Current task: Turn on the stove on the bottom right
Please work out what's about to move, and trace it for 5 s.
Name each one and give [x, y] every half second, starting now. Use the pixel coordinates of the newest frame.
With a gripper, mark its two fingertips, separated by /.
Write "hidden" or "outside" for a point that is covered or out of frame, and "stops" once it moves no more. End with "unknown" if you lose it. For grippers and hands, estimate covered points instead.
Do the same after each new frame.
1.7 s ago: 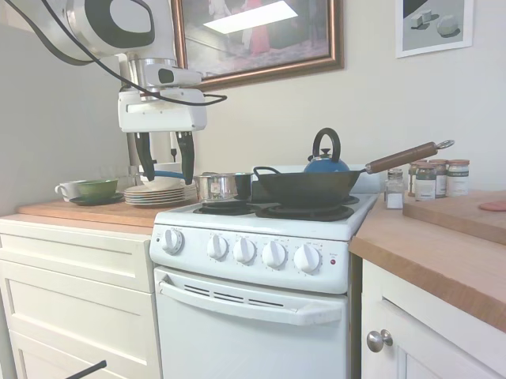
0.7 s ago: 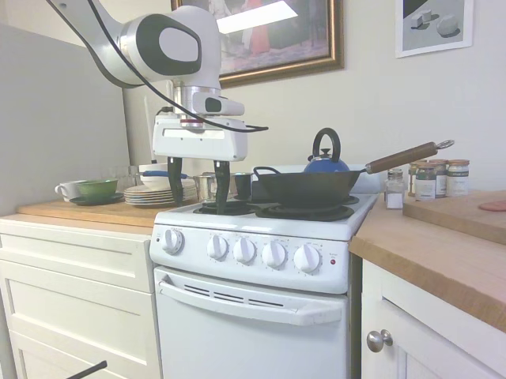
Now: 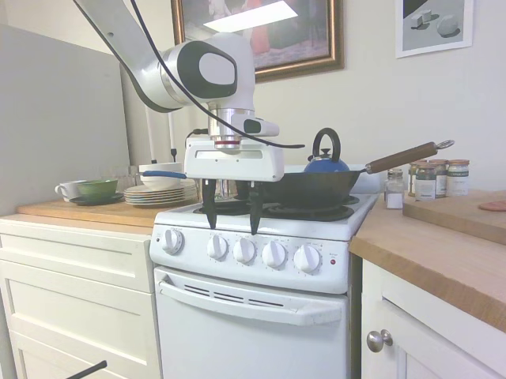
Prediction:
gripper: [248, 229]/[213, 224] [266, 236]/[244, 234] [285, 237]/[277, 237] [302, 247]/[294, 246] [307, 256]/[299, 255] [307, 253]/[299, 252] [313, 233]/[305, 233] [316, 243]/[307, 242] [309, 246]/[301, 245] [302, 245]/[294, 245] [299, 249]/[291, 248]

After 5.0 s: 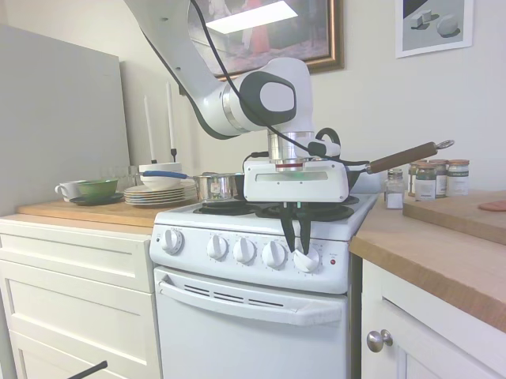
gripper: [299, 249]/[291, 248] [297, 237]/[289, 236] [293, 245]/[285, 244] [292, 247]/[284, 245] [291, 260]/[284, 258] [293, 276]/[286, 274] [297, 273]/[289, 271] [325, 291]/[316, 289] [294, 268]/[285, 267] [261, 263]/[252, 261] [246, 271]/[238, 269]

